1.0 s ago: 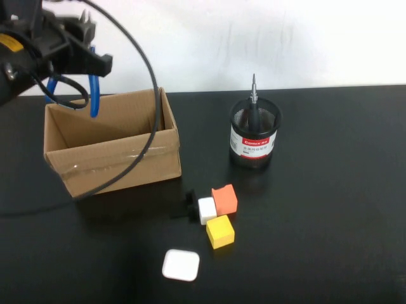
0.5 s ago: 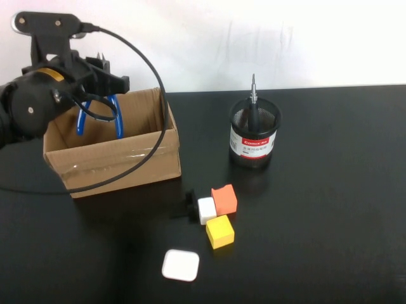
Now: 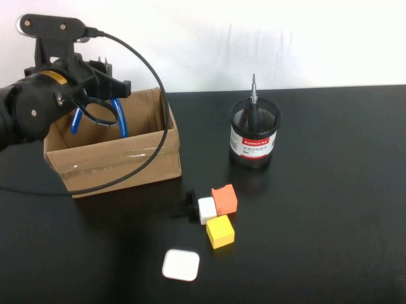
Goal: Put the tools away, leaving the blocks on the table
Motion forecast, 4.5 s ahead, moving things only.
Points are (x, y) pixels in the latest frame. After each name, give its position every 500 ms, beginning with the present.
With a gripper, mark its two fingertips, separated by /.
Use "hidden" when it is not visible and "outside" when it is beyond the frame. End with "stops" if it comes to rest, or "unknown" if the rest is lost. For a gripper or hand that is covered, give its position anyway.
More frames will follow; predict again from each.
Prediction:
blue-handled pliers: (100, 101) (111, 123) (118, 136) stops
robot's left gripper: (101, 69)/(110, 71) (100, 72)/(110, 74) (86, 96)/(87, 97) outside outside outside outside outside stops

